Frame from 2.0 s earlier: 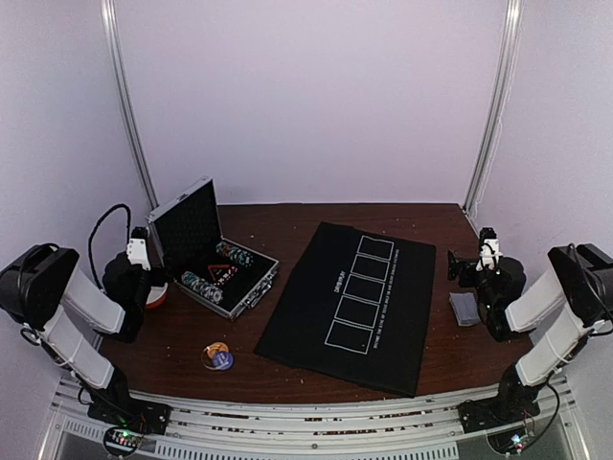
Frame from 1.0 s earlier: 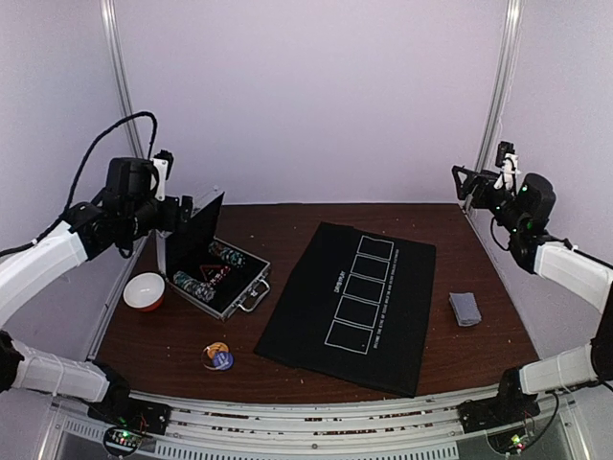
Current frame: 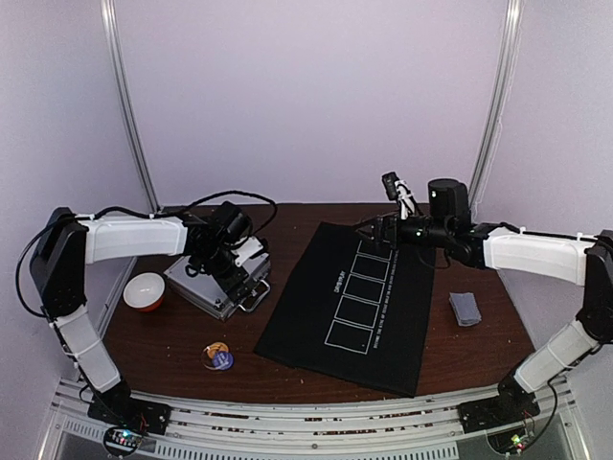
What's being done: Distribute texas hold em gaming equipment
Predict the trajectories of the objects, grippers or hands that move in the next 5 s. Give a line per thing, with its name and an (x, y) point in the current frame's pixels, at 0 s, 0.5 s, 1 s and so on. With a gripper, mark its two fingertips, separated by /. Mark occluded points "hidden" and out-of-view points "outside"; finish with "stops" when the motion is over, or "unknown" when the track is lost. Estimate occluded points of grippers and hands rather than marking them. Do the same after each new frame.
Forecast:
aluminum poker chip case: (217, 279) (217, 279) (217, 279) (217, 278) (213, 273) (209, 267) (205, 262) (202, 257) stops
left gripper: (246, 299)/(255, 289) (242, 299)/(253, 289) (239, 300)/(251, 289) (234, 299)/(247, 288) (223, 292)/(237, 281) (212, 285)/(227, 273) (202, 278)/(217, 266) (194, 273)/(210, 261) (191, 272)/(208, 259) stops
right gripper: (357, 236)/(354, 225) (352, 240)/(349, 229) (346, 244)/(344, 233) (337, 249)/(334, 238) (307, 261)/(306, 249) (277, 273)/(277, 260) (250, 281)/(251, 268) (240, 266)/(242, 255) (237, 245)/(236, 235) (236, 238)/(236, 229) (235, 227)/(235, 218)

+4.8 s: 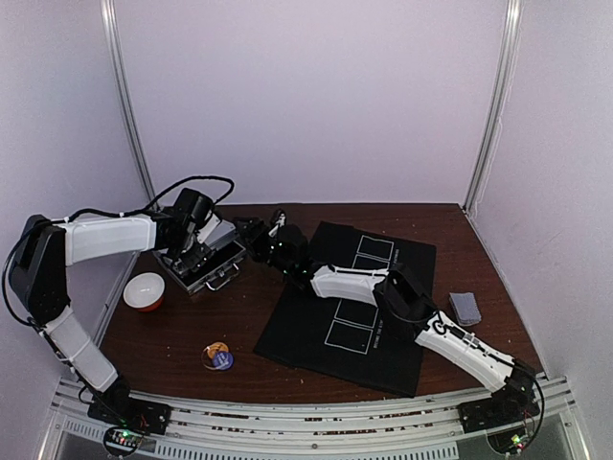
aluminum poker chip case: (200, 254) (200, 254) (200, 254) (200, 254) (202, 252) (206, 251) (211, 250) (209, 246) (208, 244) (210, 245) (219, 251)
left gripper: (190, 269)/(206, 257) (190, 270)/(206, 257) (189, 271)/(205, 259) (188, 272)/(203, 261) (184, 257)/(200, 246) (177, 238)/(192, 226) (170, 225)/(184, 211) (165, 217)/(176, 203) (160, 213)/(169, 199) (159, 220)/(168, 205) (166, 227)/(175, 212)
right gripper: (236, 228)/(236, 218) (234, 226)/(234, 217) (233, 228)/(233, 218) (232, 230)/(232, 219) (242, 228)/(241, 218) (286, 216)/(284, 206) (319, 212)/(317, 203) (324, 216)/(322, 208) (327, 220)/(325, 212) stops

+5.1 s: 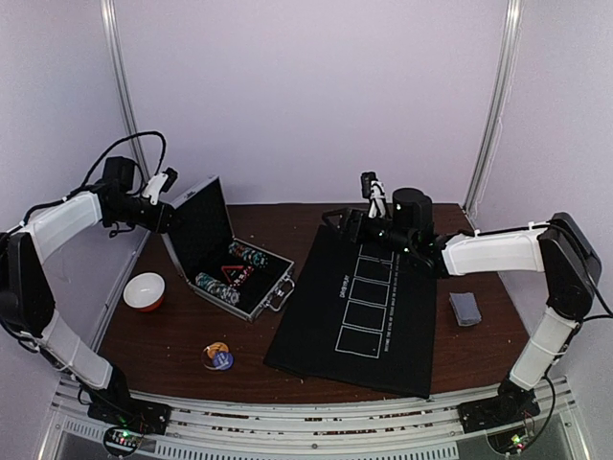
left gripper: (170, 228)/(179, 214) (170, 227)/(179, 213) (173, 221)/(181, 205) (175, 220)/(184, 204) (177, 219)/(187, 203) (179, 217)/(190, 201) (181, 213)/(194, 197) (181, 200)/(195, 183) (193, 218)/(212, 201) (219, 308)/(235, 292) (219, 339)/(236, 324)
right gripper: (324, 221)/(323, 214) (324, 222)/(323, 215) (322, 222)/(321, 216) (319, 223)/(318, 216) (316, 224)/(316, 217) (314, 225)/(313, 218) (313, 227)/(312, 219) (311, 228)/(310, 220) (316, 232)/(315, 224) (340, 241)/(337, 230) (352, 260)/(348, 247)

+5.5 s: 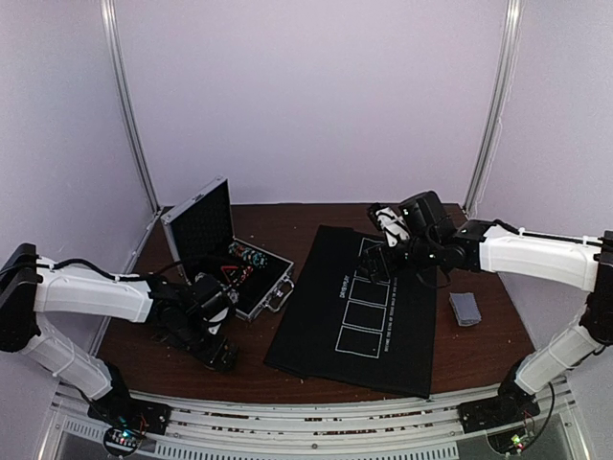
clear dealer button: hidden hidden hidden hidden hidden hidden hidden hidden (320, 247) (318, 277) (315, 276)
left gripper: (219, 370)/(237, 355) (221, 370)/(237, 356) (221, 369)/(231, 354) (220, 363)/(229, 349) (219, 356)/(227, 344) (238, 313)/(246, 303) (273, 289)/(280, 278) (281, 281)/(288, 271) (274, 303)/(292, 283) (244, 338)/(263, 317) (226, 356)/(243, 338)
right gripper: (364, 279)/(358, 264) (361, 281)/(355, 265) (360, 281)/(355, 265) (360, 281)/(355, 265) (360, 281)/(354, 265) (348, 262)/(344, 248) (301, 251)/(300, 243) (285, 263)/(285, 252) (319, 248)/(319, 241) (321, 277)/(320, 269) (320, 271)/(318, 261)

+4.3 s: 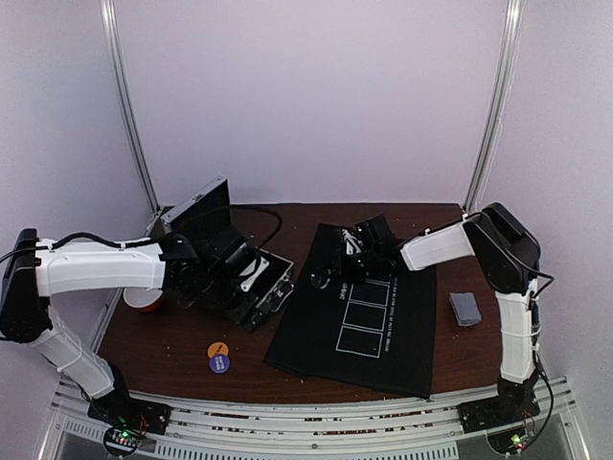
left gripper: (252, 331)/(271, 309) (228, 353)/(245, 335) (221, 362)/(239, 344) (220, 368)/(236, 352) (219, 372)/(234, 357) (219, 372)/(232, 357) (219, 370)/(230, 356) (224, 350)/(232, 338) (229, 325)/(237, 314) (245, 306)/(252, 296) (255, 295)/(263, 285)
right gripper: (323, 278)/(322, 269) (316, 276)/(315, 267) (327, 260)/(324, 248) (329, 262)/(325, 249) (332, 266)/(327, 252) (334, 269)/(329, 254) (336, 267)/(331, 253) (321, 268)/(317, 256) (300, 270)/(298, 260) (275, 279)/(274, 268) (257, 286)/(257, 276)

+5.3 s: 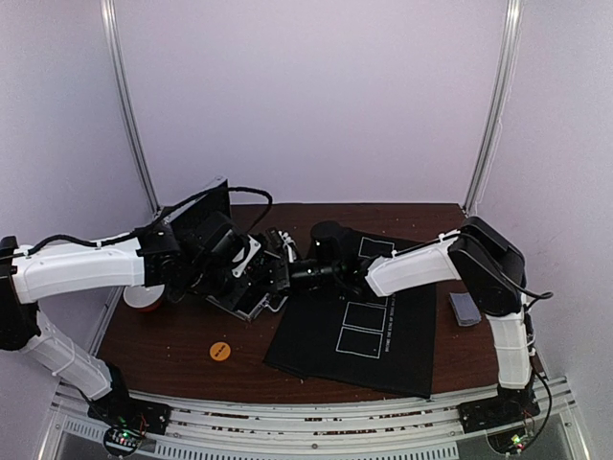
purple small blind button: hidden hidden (401, 231) (412, 247) stops
orange big blind button: (220, 351) (220, 351) (220, 351) (220, 351) hidden hidden hidden hidden hidden hidden (248, 397)
left gripper: (257, 296)/(264, 287) (248, 314)/(268, 292) (244, 327)/(262, 306) (238, 339)/(255, 320) (229, 347)/(246, 330) (218, 358)/(234, 342) (215, 359)/(228, 345) (219, 359)/(230, 346) (225, 370)/(234, 357) (231, 387)/(239, 372) (237, 404)/(244, 388)
right gripper: (254, 289)/(254, 280) (295, 272)/(295, 265) (403, 233)/(402, 227) (415, 249)/(414, 242) (417, 241)/(415, 233) (418, 231)/(415, 221) (417, 229)/(413, 219) (416, 232)/(411, 222) (392, 262)/(386, 251) (356, 305)/(348, 293) (320, 348)/(310, 335)

